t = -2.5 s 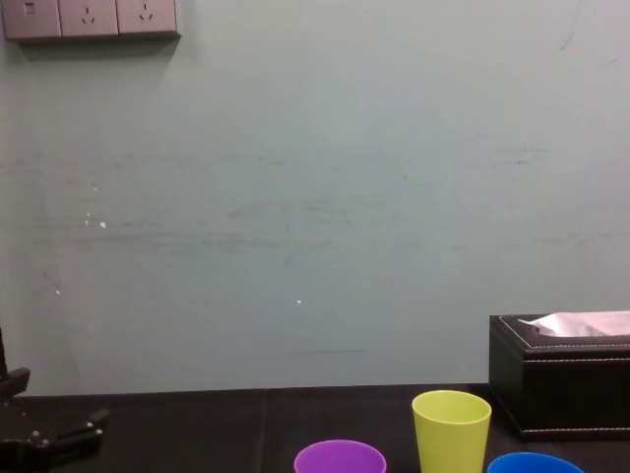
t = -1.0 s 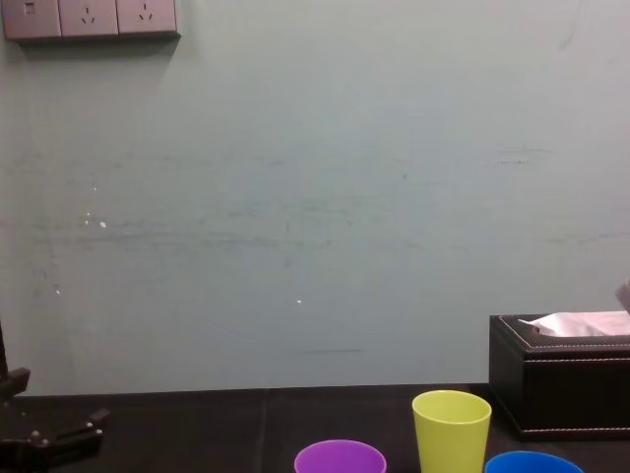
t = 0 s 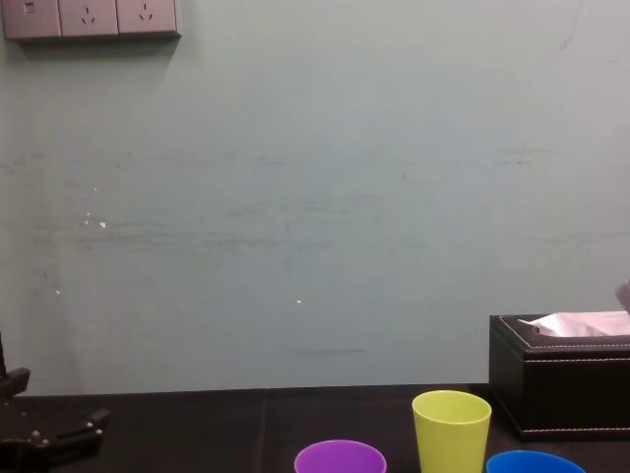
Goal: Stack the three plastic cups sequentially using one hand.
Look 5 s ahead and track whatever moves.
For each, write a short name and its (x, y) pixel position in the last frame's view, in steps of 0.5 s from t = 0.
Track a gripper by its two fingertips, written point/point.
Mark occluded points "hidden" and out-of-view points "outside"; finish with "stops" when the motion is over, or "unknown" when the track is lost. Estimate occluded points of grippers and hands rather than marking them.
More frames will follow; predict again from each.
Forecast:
blue plastic cup: (534, 463) (534, 463) (537, 448) (506, 410) (475, 372) (444, 334) (445, 350) (447, 363) (448, 369) (452, 432) (452, 432)
right gripper: outside outside (495, 471)/(556, 451) (464, 428)/(522, 407) (433, 382)/(489, 363) (403, 337)/(455, 318) (405, 352)/(456, 333) (408, 366)/(459, 345) (406, 371)/(462, 347) (401, 372)/(470, 345) (402, 354)/(473, 327)

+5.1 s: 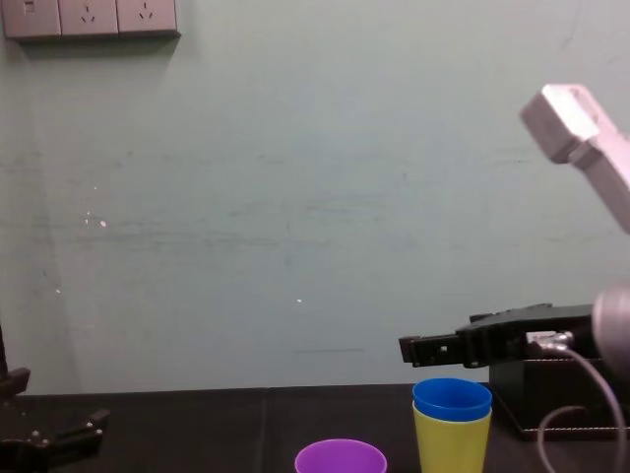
right gripper: (403, 350)/(474, 323) (413, 450)/(486, 407) (451, 471)/(521, 455) (396, 471)/(469, 471) (354, 471)/(428, 471) (330, 471)/(405, 471) (311, 471)/(387, 471) (303, 471)/(377, 471) (297, 471)/(369, 471) (295, 471)/(361, 471) (299, 471)/(354, 471)

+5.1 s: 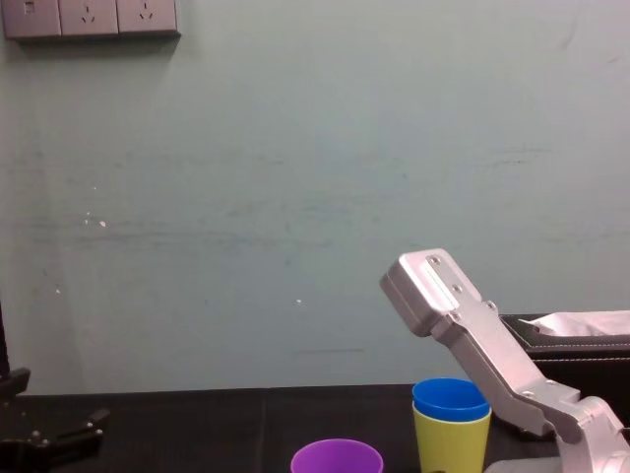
purple plastic cup: (337, 460) (351, 444) (365, 429) (391, 345) (415, 332) (439, 338) (452, 346) (452, 361) (452, 398) (452, 419) (452, 419)
right gripper: (299, 471)/(352, 471) (316, 465)/(367, 450) (333, 456)/(382, 428) (355, 360)/(404, 338) (379, 344)/(427, 324) (403, 348)/(451, 328) (417, 356)/(464, 336) (414, 363)/(465, 340) (410, 364)/(471, 340) (414, 358)/(482, 335) (430, 351)/(505, 328)

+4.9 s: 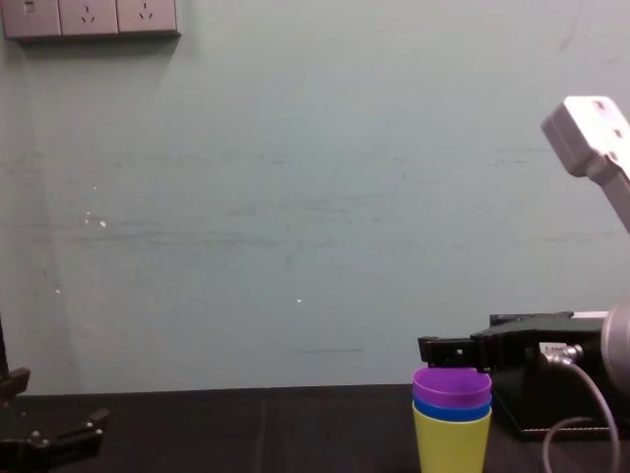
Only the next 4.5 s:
right gripper: (422, 350)/(494, 327) (463, 355)/(547, 329) (497, 363)/(587, 341) stops

